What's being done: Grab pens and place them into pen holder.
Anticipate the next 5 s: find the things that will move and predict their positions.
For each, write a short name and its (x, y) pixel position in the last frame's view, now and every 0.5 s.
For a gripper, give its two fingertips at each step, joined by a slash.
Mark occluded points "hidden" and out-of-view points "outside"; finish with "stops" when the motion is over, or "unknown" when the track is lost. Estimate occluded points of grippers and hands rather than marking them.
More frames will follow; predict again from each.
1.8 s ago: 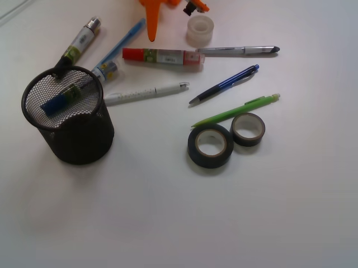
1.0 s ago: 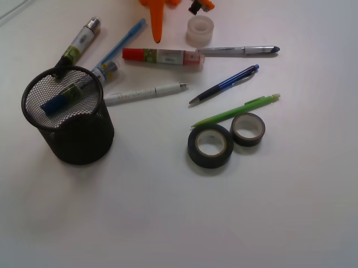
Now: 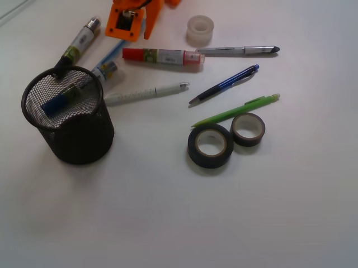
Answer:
light blue pen: (117, 47) (117, 50) (115, 44) (105, 24) (75, 17) (49, 61) (55, 100) (65, 102) (60, 110) (59, 113) (61, 109)
white pen: (144, 94) (144, 94) (158, 103) (167, 109) (167, 109) (167, 109) (167, 109) (167, 109) (167, 109) (167, 109) (174, 99)
blue marker: (82, 87) (82, 87) (102, 102) (116, 110) (118, 108) stops
orange gripper: (119, 33)/(147, 39) (115, 33)/(138, 41) (113, 36)/(127, 40) (112, 37)/(121, 40) outside (33, 60)/(54, 68) (9, 66)/(50, 81) (92, 49)/(133, 55) (140, 75)/(174, 75) (153, 98)/(173, 98) (169, 93)/(178, 93)

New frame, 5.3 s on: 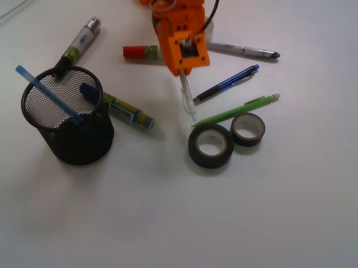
light blue pen: (63, 106) (62, 107) (62, 108) (60, 111) (56, 118) (58, 113) stops
white pen: (185, 83) (135, 72) (85, 61) (50, 68) (71, 128) (76, 127) stops
dark blue pen with black grip: (224, 85) (224, 85) (224, 85) (224, 85) (224, 85) (224, 85) (224, 85) (224, 85) (225, 86) (226, 88) (198, 58)
orange gripper: (177, 75)/(187, 75) (131, 70)/(142, 72) (84, 65)/(97, 70) (43, 64)/(60, 70) (37, 64)/(70, 75) (109, 38)/(135, 56) (206, 70)/(195, 61) (221, 83)/(206, 66) (235, 95)/(221, 79) (232, 92)/(227, 84) (197, 64)/(200, 59)

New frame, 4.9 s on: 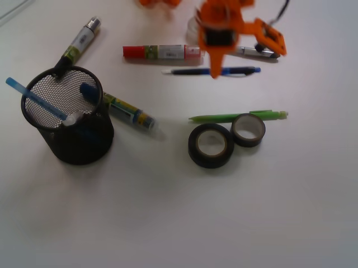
dark blue pen with black grip: (213, 71) (138, 11) (62, 35) (74, 103) (76, 107) stops
green mechanical pencil: (239, 117) (239, 117) (239, 117) (239, 117) (239, 117) (239, 117) (239, 117) (237, 115) (233, 109) (201, 77) (119, 35)
small black tape roll: (248, 130) (248, 130) (248, 130) (248, 130) (248, 130) (248, 130) (248, 130) (249, 130) (251, 131) (249, 139) (249, 139)
orange gripper: (215, 78)/(215, 71) (125, 16)/(140, 18) (53, 39)/(67, 43) (28, 47)/(68, 61) (141, 77)/(159, 73) (194, 108)/(200, 89) (210, 122)/(213, 101) (221, 124)/(222, 106) (223, 114)/(224, 106) (185, 81)/(190, 76) (109, 45)/(119, 47)

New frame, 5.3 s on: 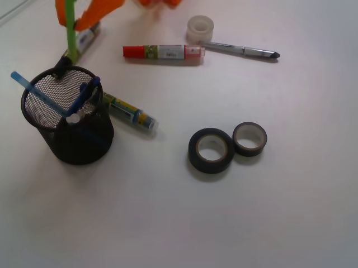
green mechanical pencil: (70, 10) (49, 29) (51, 68) (74, 108) stops
silver pen: (239, 50) (239, 50) (239, 50) (239, 50) (239, 50) (239, 50) (240, 50) (229, 44) (201, 26) (121, 7) (84, 31)
clear tape roll: (200, 29) (200, 29) (200, 29) (200, 29) (200, 29) (200, 29) (200, 29) (201, 20) (202, 8) stops
orange gripper: (63, 24)/(76, 30) (47, 49)/(59, 55) (31, 60)/(54, 70) (72, 48)/(108, 61) (195, 37)/(205, 33) (242, 46)/(242, 29) (247, 62)/(254, 45) (241, 60)/(249, 46) (213, 37)/(223, 29) outside outside

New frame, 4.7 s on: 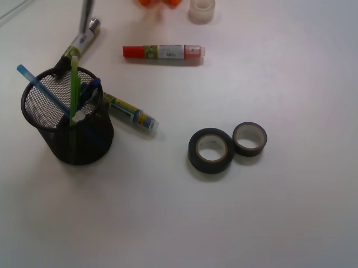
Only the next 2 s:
silver pen: (88, 0) (80, 51) (72, 103) (69, 117) (69, 117)
orange gripper: outside outside (35, 37)/(67, 45) (99, 0)/(106, 12) (152, 37)/(154, 37)

